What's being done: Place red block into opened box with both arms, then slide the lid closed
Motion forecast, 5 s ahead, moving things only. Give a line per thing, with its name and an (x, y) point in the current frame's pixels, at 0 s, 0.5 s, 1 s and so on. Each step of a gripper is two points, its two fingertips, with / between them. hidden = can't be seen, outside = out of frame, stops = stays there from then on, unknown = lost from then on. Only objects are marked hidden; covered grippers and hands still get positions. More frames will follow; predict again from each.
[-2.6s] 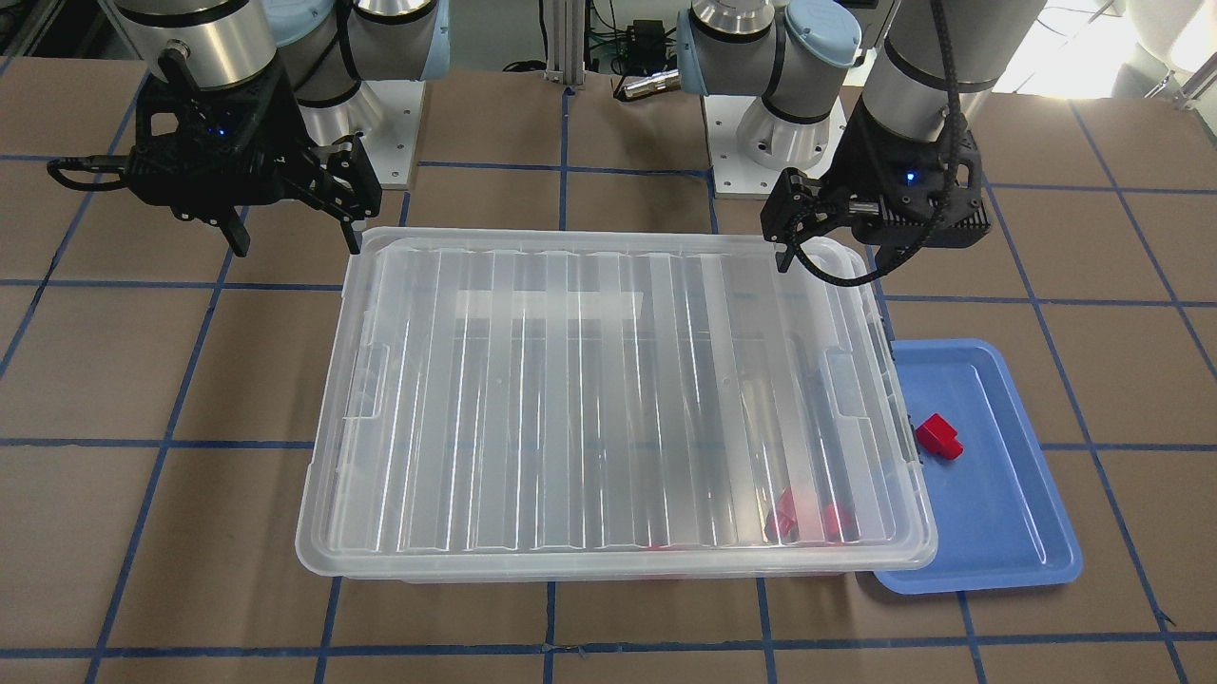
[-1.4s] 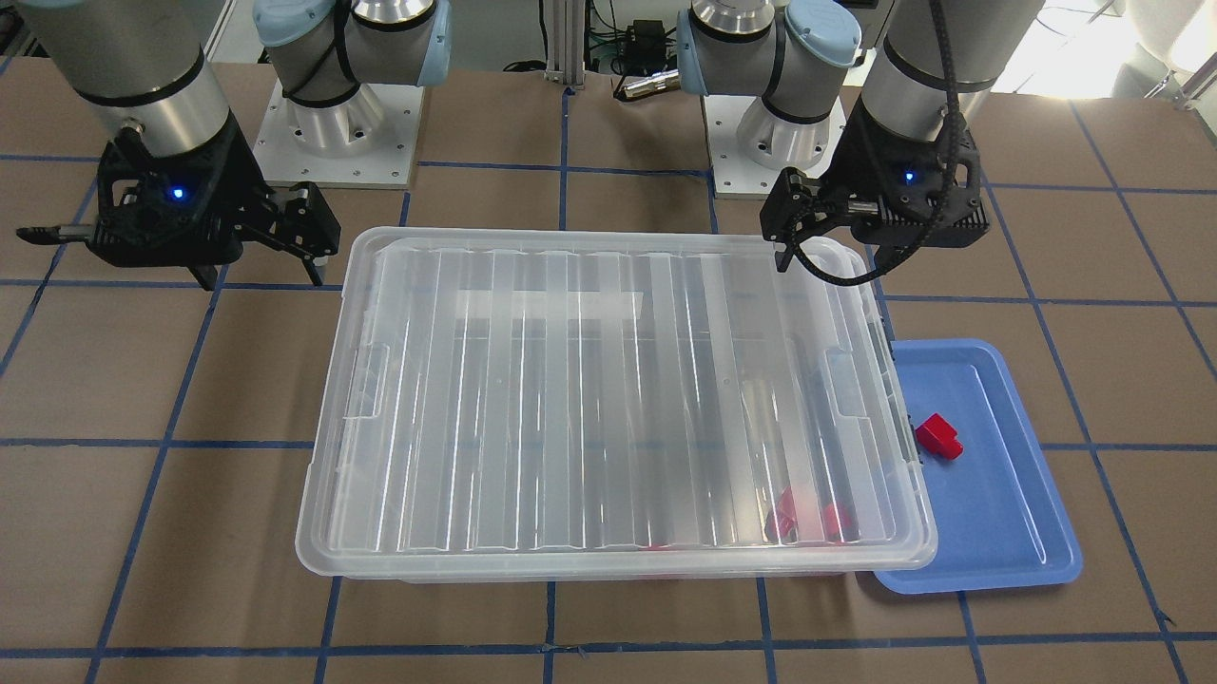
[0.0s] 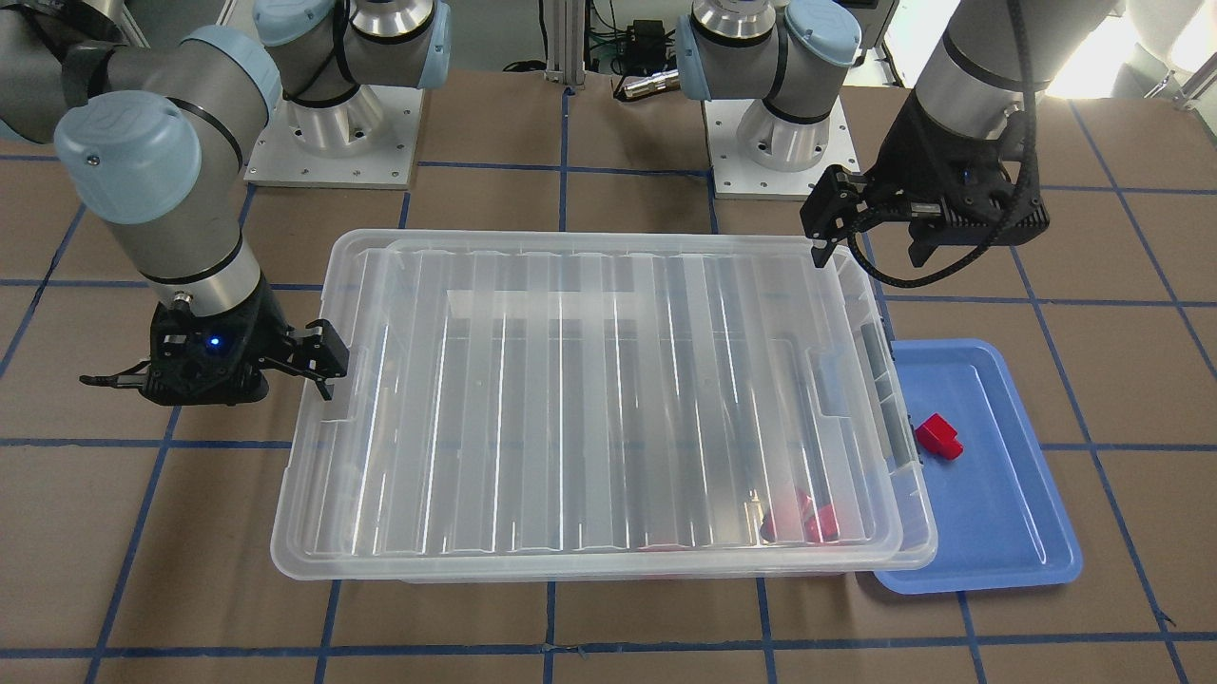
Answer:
clear plastic lid: (590, 397) (507, 397) (425, 397) (399, 397) stops
red block: (937, 437) (937, 437) (937, 437) (937, 437) (937, 437) (937, 437) (945, 418) (953, 396) (873, 392) (778, 392) (749, 406)
robot's left gripper: (909, 261)/(820, 261) (937, 281)/(851, 281) (1029, 367)/(954, 369) (1020, 429)/(961, 437) (983, 434)/(931, 451) (960, 433)/(922, 447) (965, 440)/(945, 446) (982, 404)/(956, 409) (840, 361)/(812, 362) (776, 384)/(751, 385) (757, 401)/(733, 401)
robot's right gripper: (326, 392)/(239, 396) (233, 396)/(141, 397) (160, 392)/(67, 392) (137, 387)/(42, 387) (126, 362)/(25, 363) (160, 256)/(53, 257) (300, 223)/(199, 220) (330, 237)/(229, 234) stops

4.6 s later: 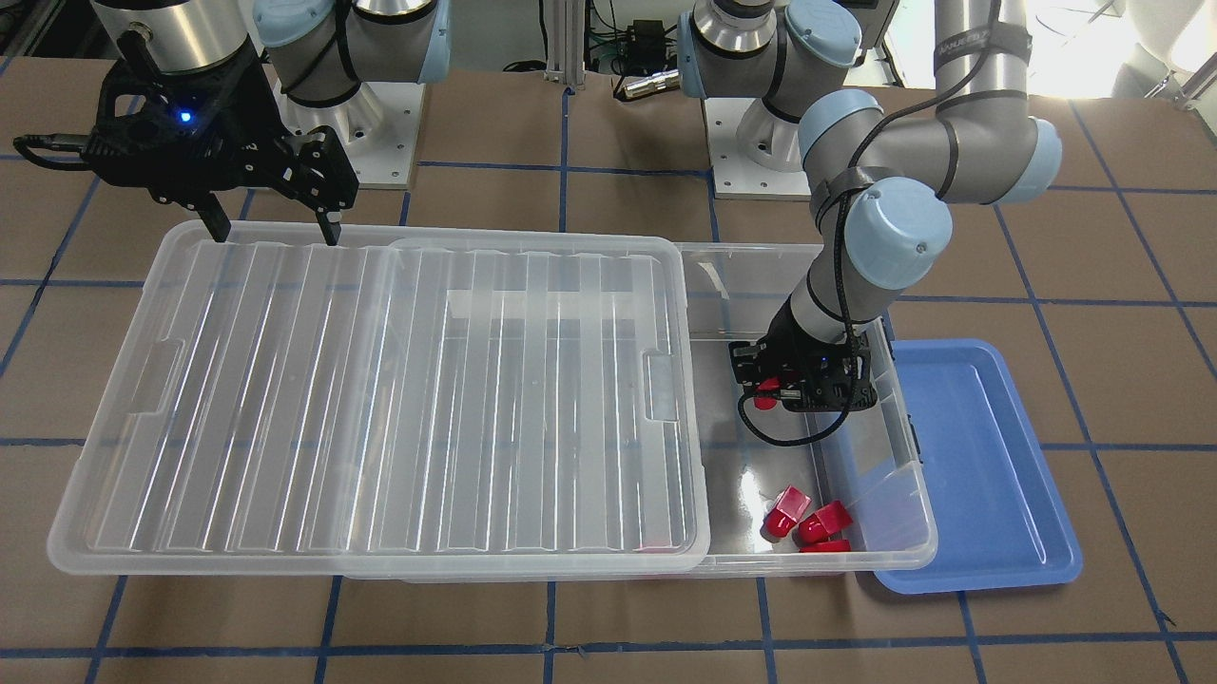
clear plastic lid: (392, 395) (392, 395) (392, 395) (392, 395) (392, 395) (392, 395) (402, 395) (443, 395) (518, 395) (569, 395) (587, 394)
red block: (764, 391) (746, 408) stops
robot's left gripper: (772, 388)/(747, 388) (758, 405)/(732, 405) (802, 406)/(734, 406) (846, 333)/(762, 335) (864, 256)/(774, 258) (877, 252)/(787, 255) (901, 246)/(810, 250) (918, 249)/(825, 255) stops
robot's right gripper: (331, 239)/(230, 236) (329, 238)/(227, 235) (300, 244)/(197, 241) (122, 263)/(14, 269) (75, 329)/outside (103, 361)/(12, 375) (121, 361)/(34, 371) (169, 364)/(85, 371) (242, 368)/(158, 375) (300, 359)/(215, 367) (314, 357)/(228, 366)

